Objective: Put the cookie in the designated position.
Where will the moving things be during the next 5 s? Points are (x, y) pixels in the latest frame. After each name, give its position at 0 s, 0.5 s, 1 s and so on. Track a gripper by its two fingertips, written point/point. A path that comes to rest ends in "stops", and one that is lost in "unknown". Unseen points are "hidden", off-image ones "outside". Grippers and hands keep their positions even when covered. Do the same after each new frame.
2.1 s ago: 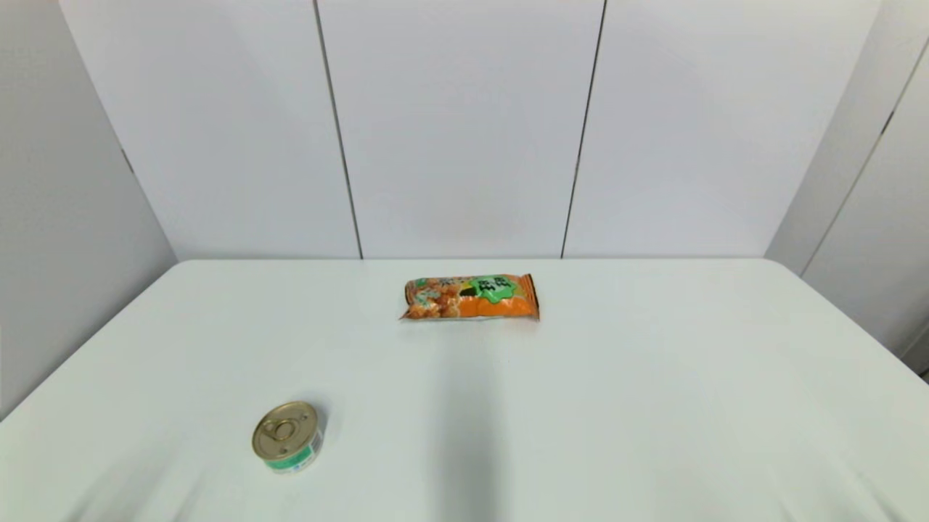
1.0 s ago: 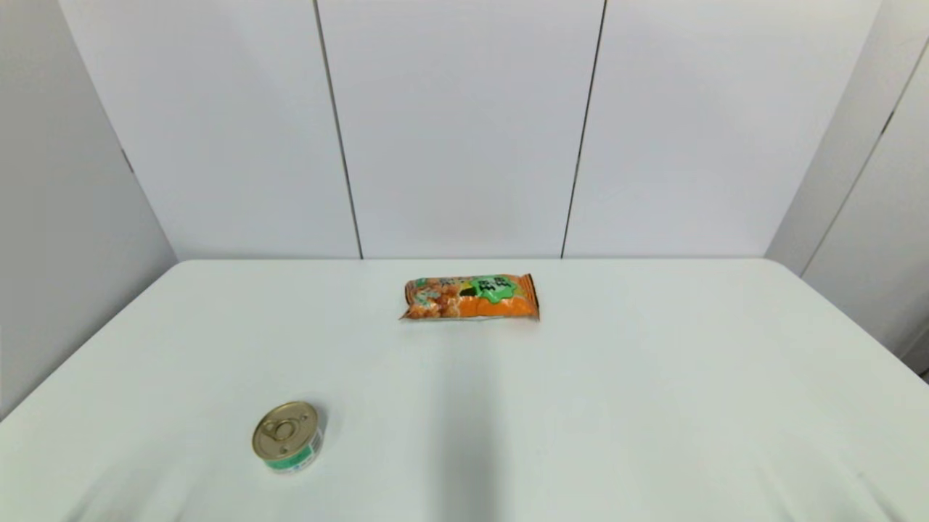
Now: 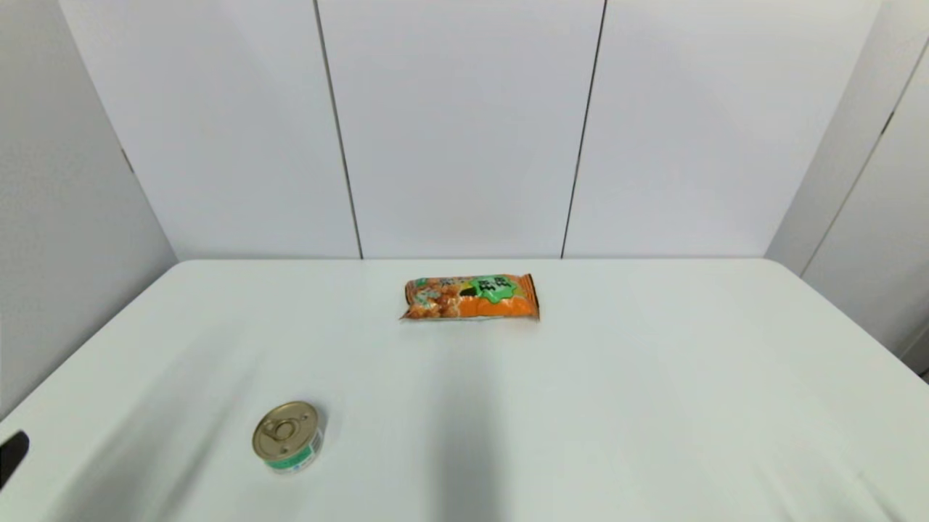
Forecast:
robot's left gripper: outside/(28, 427) (22, 238)/(119, 279) (163, 176)/(214, 245) (264, 154)/(293, 227) (323, 152)/(348, 219) (393, 184)/(415, 240) (444, 223)/(469, 270) (462, 250)/(491, 288) (461, 268)/(491, 302) (460, 277)/(491, 308) (461, 288)/(491, 319)

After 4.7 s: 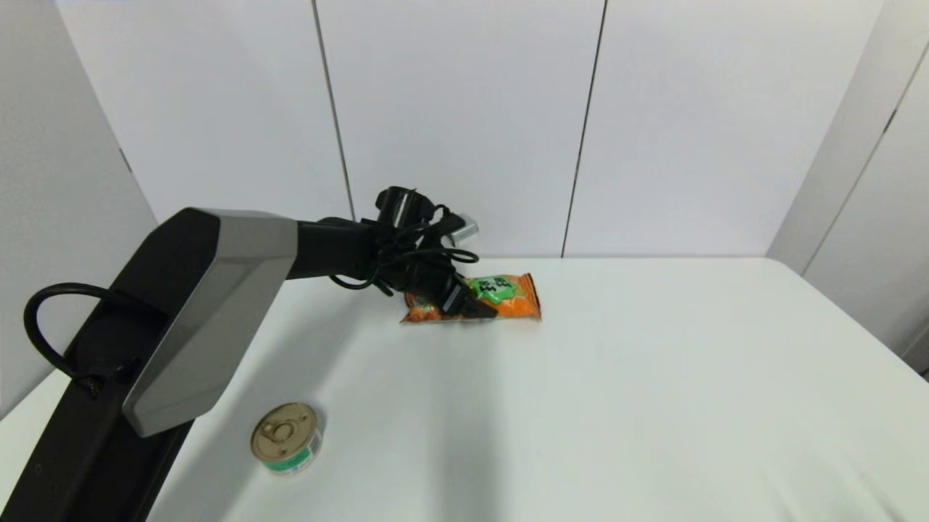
orange snack bag: (472, 297) (473, 298) (473, 298) (473, 293) (466, 261) (429, 188) (306, 177) (165, 242) (140, 312) (147, 371) (152, 411)
robot's left gripper: (460, 281)/(491, 312) (460, 290)/(491, 321) (462, 294)/(489, 322) (468, 302)/(482, 316) (470, 274)/(477, 281) (422, 196)/(433, 203) (304, 185)/(316, 192) (167, 247)/(183, 252) (146, 316)/(163, 319) (154, 372)/(170, 375) (159, 414)/(175, 417)

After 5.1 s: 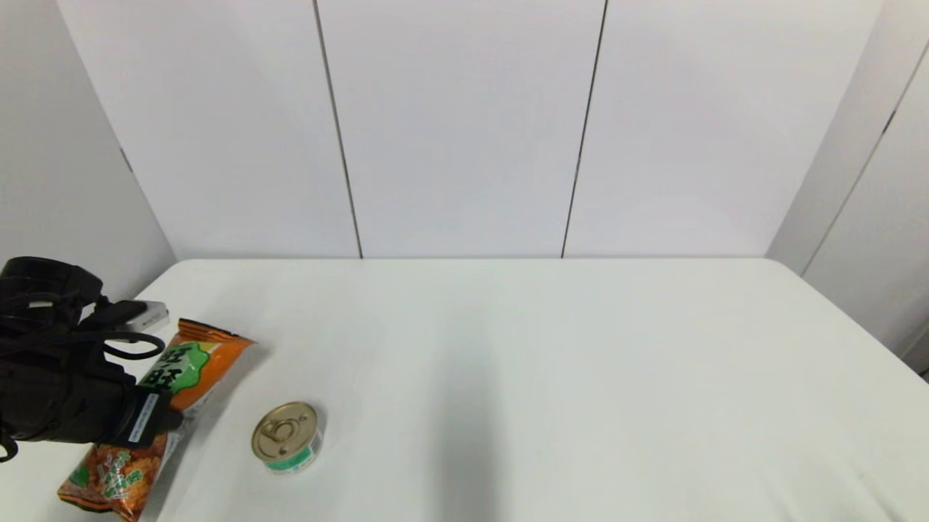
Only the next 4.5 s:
robot's left gripper: (159, 419)/(175, 422) (148, 417)/(189, 424) (139, 356)/(202, 369) (96, 231)/(179, 251) outside/(98, 305) outside/(78, 477) outside outside stops

